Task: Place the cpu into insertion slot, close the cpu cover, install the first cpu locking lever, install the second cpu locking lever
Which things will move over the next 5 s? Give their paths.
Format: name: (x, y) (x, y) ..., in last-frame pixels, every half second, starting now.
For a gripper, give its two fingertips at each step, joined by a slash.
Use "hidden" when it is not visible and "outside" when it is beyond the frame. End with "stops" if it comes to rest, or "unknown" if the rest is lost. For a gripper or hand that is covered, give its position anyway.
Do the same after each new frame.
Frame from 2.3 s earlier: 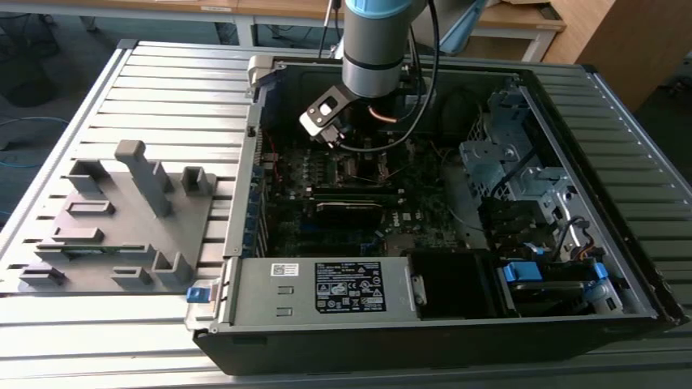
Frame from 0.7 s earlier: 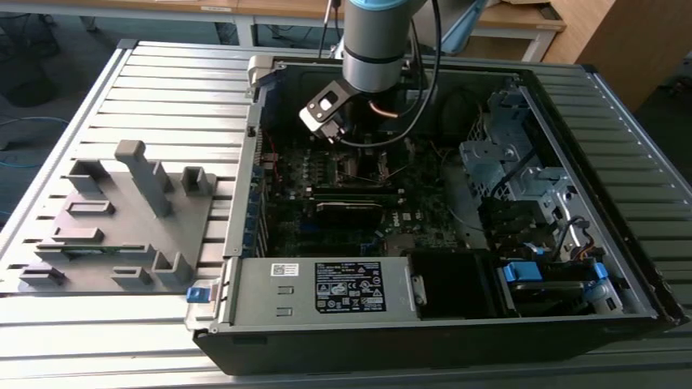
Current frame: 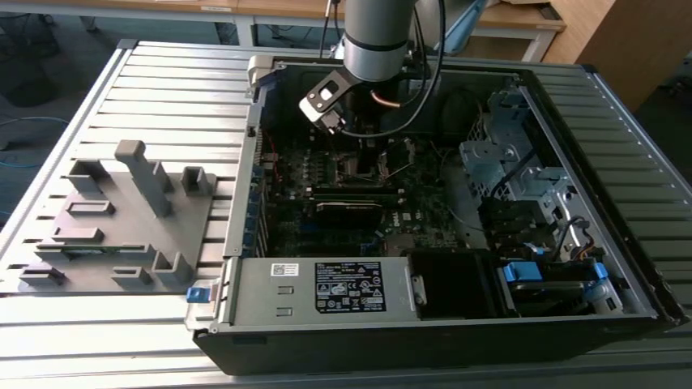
gripper: (364, 173)/(362, 150) (364, 172)/(362, 149) (365, 173)/(362, 150) (365, 173)/(362, 150) (364, 171)/(363, 151) (364, 167)/(363, 157) (364, 163)/(363, 161) stops

